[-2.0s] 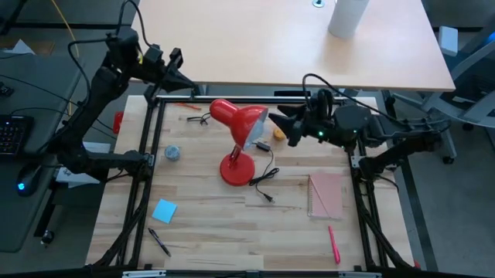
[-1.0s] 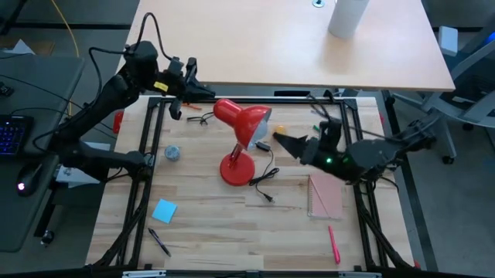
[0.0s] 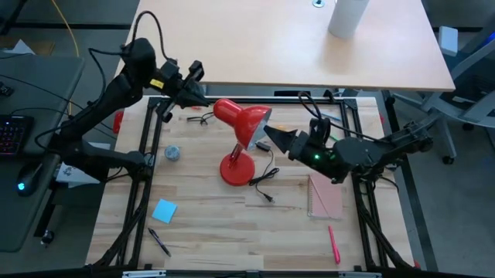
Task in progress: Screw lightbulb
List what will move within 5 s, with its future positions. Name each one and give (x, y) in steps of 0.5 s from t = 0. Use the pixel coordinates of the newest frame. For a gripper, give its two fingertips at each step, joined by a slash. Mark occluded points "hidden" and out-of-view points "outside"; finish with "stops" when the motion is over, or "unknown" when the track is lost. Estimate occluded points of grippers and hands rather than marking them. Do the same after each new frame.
robot's left gripper: (209, 105)/(209, 105) (213, 105)/(213, 105) (216, 107)/(216, 107) (216, 106)/(216, 106) (216, 106)/(216, 106) (216, 106)/(216, 106) (217, 105)/(217, 105) (216, 101)/(216, 101) (214, 90)/(214, 90) (210, 78)/(210, 78) (210, 77)/(210, 77)
robot's right gripper: (264, 127)/(267, 130) (257, 132)/(259, 136) (258, 127)/(259, 133) (258, 122)/(259, 129) (257, 125)/(258, 129) (253, 134)/(258, 130) (255, 134)/(263, 122) (254, 138)/(262, 121) (258, 133)/(261, 121) (257, 132)/(257, 126) (256, 132)/(257, 124)

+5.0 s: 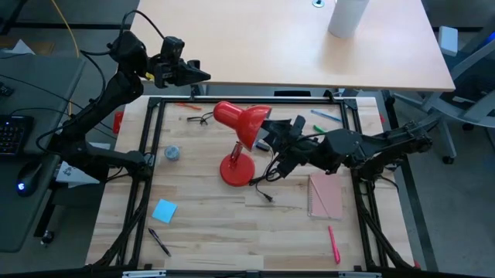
robot's left gripper: (210, 77)/(210, 77) (210, 77)/(210, 77) (209, 77)/(209, 77) (199, 92)/(199, 92) (211, 99)/(211, 99) (212, 104)/(212, 104) (215, 103)/(215, 103) (216, 101)/(216, 101) (216, 107)/(216, 107) (214, 112)/(214, 112) (215, 112)/(215, 112)
robot's right gripper: (256, 132)/(257, 124) (258, 128)/(261, 115) (261, 139)/(267, 121) (267, 155)/(284, 130) (270, 165)/(280, 138) (266, 150)/(277, 129) (261, 137)/(277, 119) (253, 132)/(267, 113) (252, 134)/(265, 115) (251, 136)/(265, 115) (255, 132)/(264, 115)

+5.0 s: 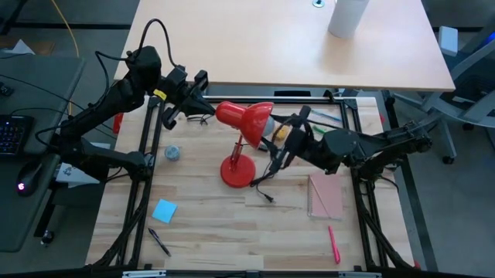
robot's left gripper: (215, 112)/(215, 112) (215, 111)/(215, 111) (216, 108)/(216, 108) (217, 108)/(217, 108) (216, 103)/(216, 103) (203, 105)/(203, 105) (196, 107)/(196, 107) (205, 107)/(205, 107) (217, 109)/(217, 109) stops
robot's right gripper: (255, 132)/(264, 115) (257, 130)/(257, 121) (256, 129)/(259, 118) (258, 129)/(262, 113) (270, 129)/(279, 110) (275, 146)/(293, 122) (267, 148)/(281, 127) (257, 142)/(267, 121) (250, 140)/(261, 119) (250, 138)/(260, 118) (253, 135)/(260, 118)

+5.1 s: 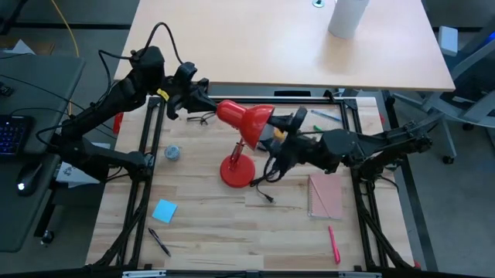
robot's left gripper: (218, 109)/(218, 109) (219, 101)/(219, 101) (220, 100)/(220, 100) (220, 100)/(220, 100) (219, 100)/(219, 100) (219, 100)/(219, 100) (208, 89)/(208, 89) (206, 86)/(206, 86) (204, 98)/(204, 98) (219, 103)/(219, 103) (221, 110)/(221, 110)
robot's right gripper: (254, 134)/(259, 118) (256, 130)/(258, 119) (258, 128)/(260, 116) (261, 125)/(264, 112) (266, 123)/(271, 109) (273, 123)/(278, 109) (300, 131)/(309, 111) (286, 120)/(292, 118) (277, 123)/(278, 127) (266, 123)/(268, 129) (266, 116)/(268, 121)

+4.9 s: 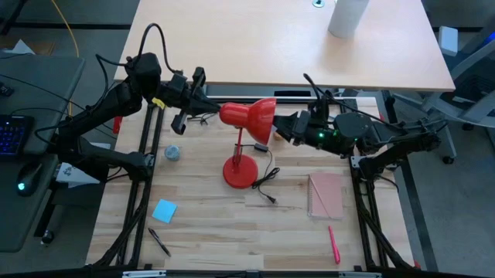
white light bulb: (268, 121) (268, 120) (268, 121) (269, 120) (271, 120) (272, 120) (273, 120) (276, 120) (279, 120) (280, 133) (280, 146)
robot's left gripper: (221, 109)/(221, 109) (221, 111)/(221, 111) (221, 111)/(221, 111) (212, 106)/(212, 106) (205, 98)/(205, 98) (206, 96)/(206, 96) (206, 96)/(206, 96) (206, 96)/(206, 96) (206, 96)/(206, 96) (206, 97)/(206, 97) (209, 101)/(209, 101)
robot's right gripper: (266, 117)/(268, 123) (266, 116)/(268, 122) (265, 120)/(268, 121) (264, 129)/(269, 113) (271, 115)/(271, 107) (272, 121)/(273, 112) (269, 126)/(271, 116) (269, 130)/(272, 114) (272, 129)/(275, 110) (274, 138)/(277, 117) (281, 161)/(283, 138)

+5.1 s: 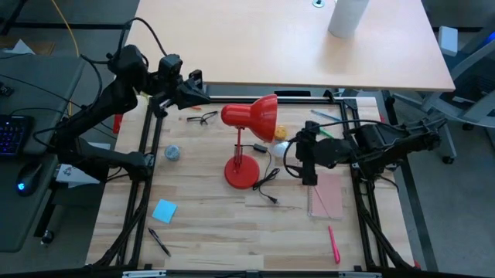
white light bulb: (280, 149) (294, 150) (304, 146) (310, 144) (315, 142) (318, 140) (317, 140) (317, 141) (317, 144) (315, 147) (313, 148)
robot's left gripper: (210, 100)/(210, 100) (222, 118)/(222, 118) (225, 138)/(225, 138) (225, 136)/(225, 136) (228, 122)/(228, 122) (229, 115)/(229, 115) (228, 112)/(228, 112) (228, 112)/(228, 112) (228, 112)/(228, 112) (208, 127)/(208, 127) (209, 150)/(209, 150)
robot's right gripper: (286, 164)/(287, 142) (295, 161)/(305, 146) (295, 163)/(309, 160) (295, 128)/(310, 126) (304, 138)/(315, 131) (312, 145)/(319, 133) (308, 146)/(313, 133) (309, 146)/(313, 136) (310, 148)/(312, 142) (306, 152)/(308, 145) (303, 153)/(305, 147)

